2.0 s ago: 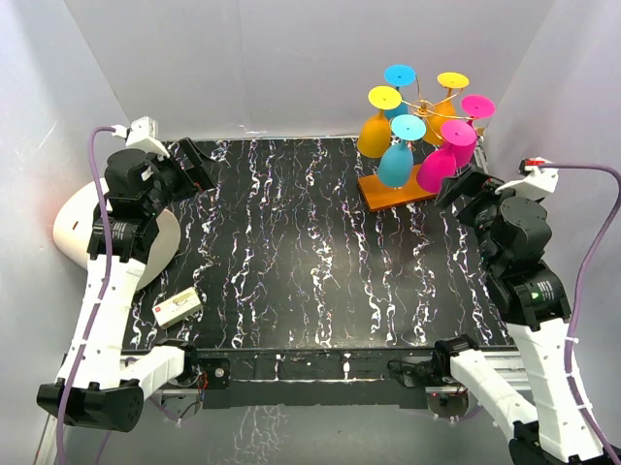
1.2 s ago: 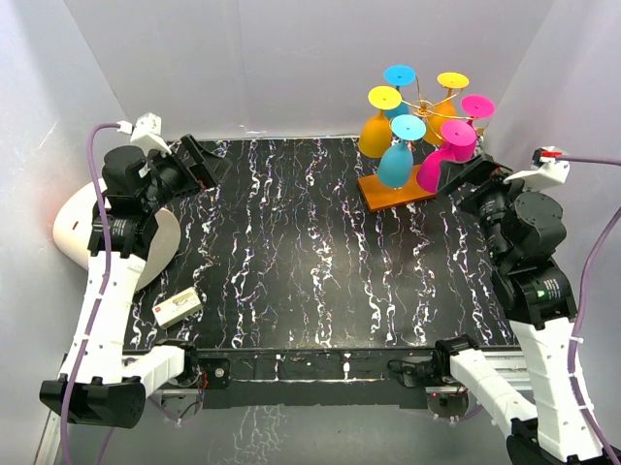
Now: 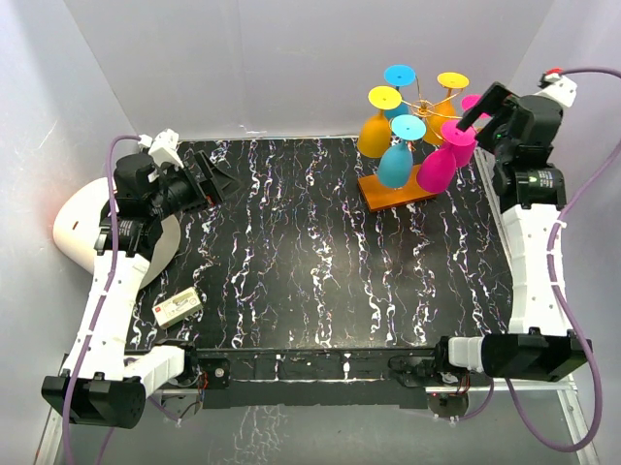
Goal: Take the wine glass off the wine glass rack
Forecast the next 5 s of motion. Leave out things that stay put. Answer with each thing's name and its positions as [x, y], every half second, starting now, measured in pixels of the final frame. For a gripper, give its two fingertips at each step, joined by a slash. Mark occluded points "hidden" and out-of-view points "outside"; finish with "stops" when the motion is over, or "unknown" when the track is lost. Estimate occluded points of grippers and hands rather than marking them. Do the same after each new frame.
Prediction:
pink wine glass: [443, 159] [443, 159] [443, 159] [443, 159] [443, 159] [453, 158] [440, 153] [439, 153] [435, 153] [435, 151] [438, 147]
robot's left gripper: [215, 192]/[241, 183] [217, 200]/[243, 190] stops
robot's right gripper: [466, 112]/[503, 134] [477, 128]/[489, 153] [470, 126]/[472, 142] [470, 129]/[470, 141] [472, 128]/[470, 136] [471, 128]/[470, 132] [469, 130]/[468, 132] [466, 132]/[466, 134] [460, 128]/[459, 129] [459, 125]/[459, 127] [461, 122]/[461, 124]

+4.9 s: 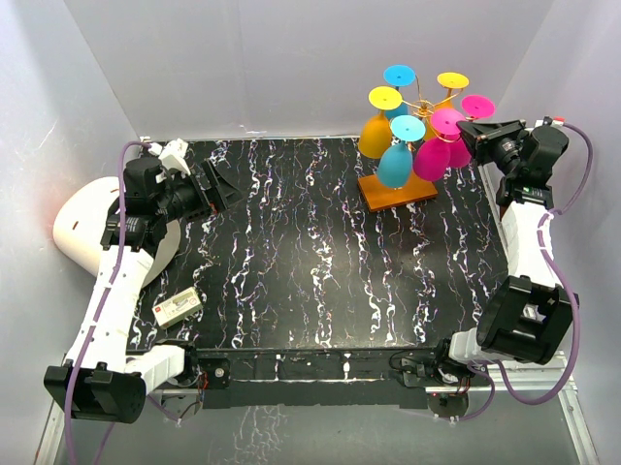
pink wine glass: [437, 147] [445, 145] [458, 150] [462, 174] [462, 212] [397, 238] [341, 247] [302, 244] [293, 241] [290, 234] [282, 230]
robot's left gripper: [218, 204]/[244, 194] [217, 206]/[244, 196] [217, 206]/[244, 197] [217, 207]/[244, 197] [216, 209]/[242, 200] [216, 214]/[243, 205] [220, 219]/[245, 208] [224, 220]/[248, 208] [231, 218]/[252, 206] [259, 231]/[274, 226] [262, 226]/[263, 226]
robot's right gripper: [460, 123]/[460, 124] [470, 121]/[469, 123] [484, 127]/[483, 129] [493, 147]/[493, 149] [475, 179]/[475, 181] [383, 224]/[384, 225] [326, 276]/[326, 274] [310, 278]/[309, 276] [313, 277]/[312, 276] [307, 267]/[306, 266] [306, 267]/[303, 262]

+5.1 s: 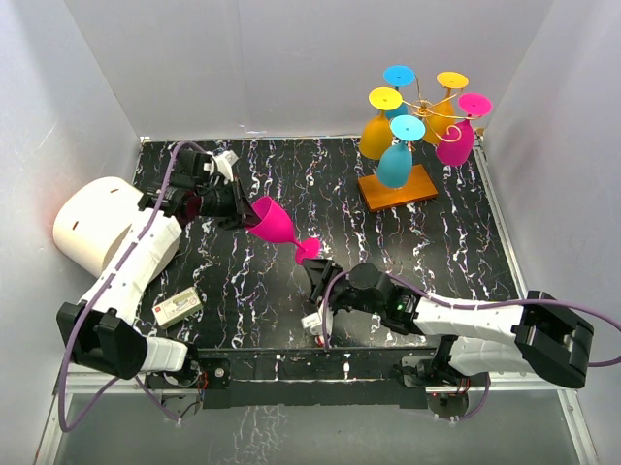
pink wine glass: [280, 230] [254, 198] [262, 175] [270, 155] [270, 162] stops
robot's left gripper: [260, 223]/[261, 223] [234, 194]/[236, 194] [242, 170]/[244, 170] [253, 150]/[254, 150] [251, 152]/[259, 152] [228, 154]/[261, 152] [222, 214]/[255, 205] [232, 229]/[262, 221] stops
robot's right gripper: [306, 270]/[301, 262] [306, 288]/[308, 252] [324, 221]/[362, 206] [336, 222]/[374, 209] [335, 221]/[374, 209] [342, 215]/[382, 206] [339, 235]/[376, 232] [364, 122]/[407, 126] [421, 112]/[446, 133] [416, 124]/[425, 144] [417, 124]/[422, 136]

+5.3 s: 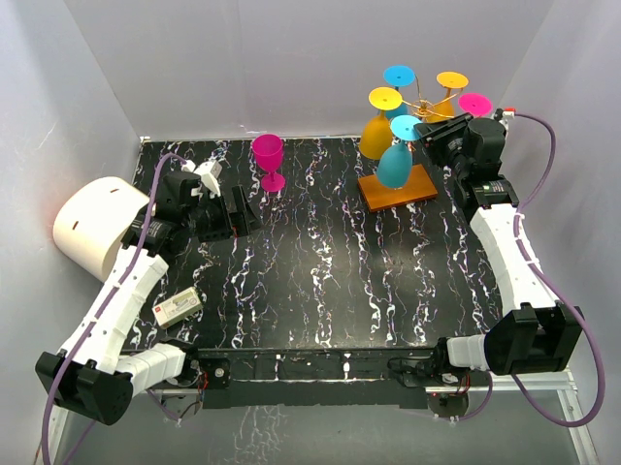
blue wine glass: [400, 153] [403, 153] [404, 153] [401, 150] [397, 144] [395, 143] [404, 144] [416, 146] [396, 176] [340, 222] [307, 240]
robot's left gripper: [230, 231]/[261, 225] [229, 231]/[260, 225] [228, 232]/[259, 227] [227, 232]/[259, 227] [226, 233]/[258, 227] [225, 233]/[257, 228] [224, 234]/[256, 229] [223, 234]/[255, 228] [224, 233]/[257, 228] [227, 231]/[258, 227] [216, 212]/[247, 202]
robot's right gripper: [419, 125]/[421, 133] [419, 125]/[421, 129] [419, 124]/[419, 126] [416, 120]/[416, 122] [412, 115]/[412, 116] [409, 114]/[410, 115] [420, 111]/[420, 113] [437, 109]/[437, 111] [423, 153]/[423, 155] [345, 243]/[345, 241] [318, 278]/[317, 276]

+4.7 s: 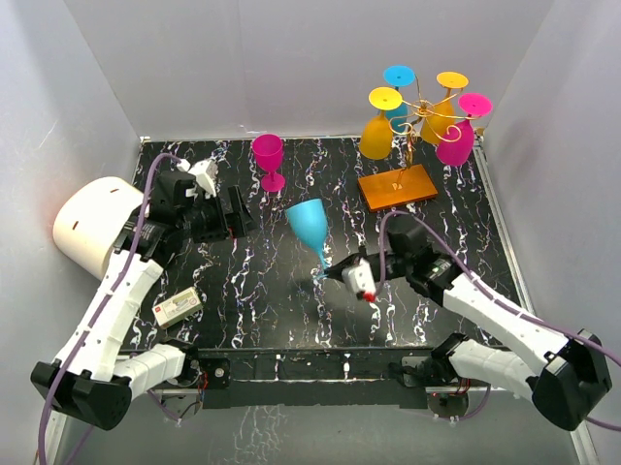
blue wine glass: [312, 235] [302, 244] [293, 240] [292, 236] [274, 224] [248, 208] [259, 204] [263, 193] stops
robot's left gripper: [225, 231]/[257, 225] [216, 203]/[246, 191] [249, 216]/[268, 209] [262, 227]/[267, 225] [254, 218]/[255, 218] [215, 207]/[216, 207] [237, 200]/[238, 200] [245, 183]/[246, 183] [244, 183]/[249, 183] [229, 185]/[258, 183] [204, 199]/[241, 195]
robot's right gripper: [324, 273]/[324, 271] [322, 277]/[321, 276] [314, 270]/[313, 269] [314, 267]/[311, 266] [319, 274]/[305, 259] [316, 262]/[334, 231] [352, 194]/[391, 194] [359, 203]/[396, 202] [361, 203]/[398, 203] [367, 191]/[405, 190] [388, 157]/[431, 158]

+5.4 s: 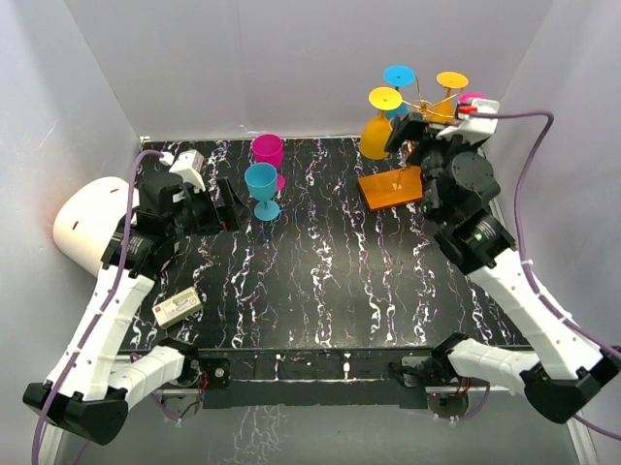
robot's left gripper: [217, 216]/[250, 211] [214, 223]/[247, 218] [211, 227]/[245, 222] [208, 230]/[242, 226] [209, 228]/[244, 224] [210, 226]/[245, 222] [210, 226]/[245, 222] stops
robot's right gripper: [399, 114]/[447, 122] [450, 71]/[495, 92] [503, 67]/[529, 99] [497, 97]/[503, 123] [496, 100]/[500, 120] [491, 106]/[493, 118] [490, 105]/[491, 113] [489, 105]/[489, 107] [493, 102]/[493, 104] [490, 99]/[490, 101] [483, 99]/[482, 101]

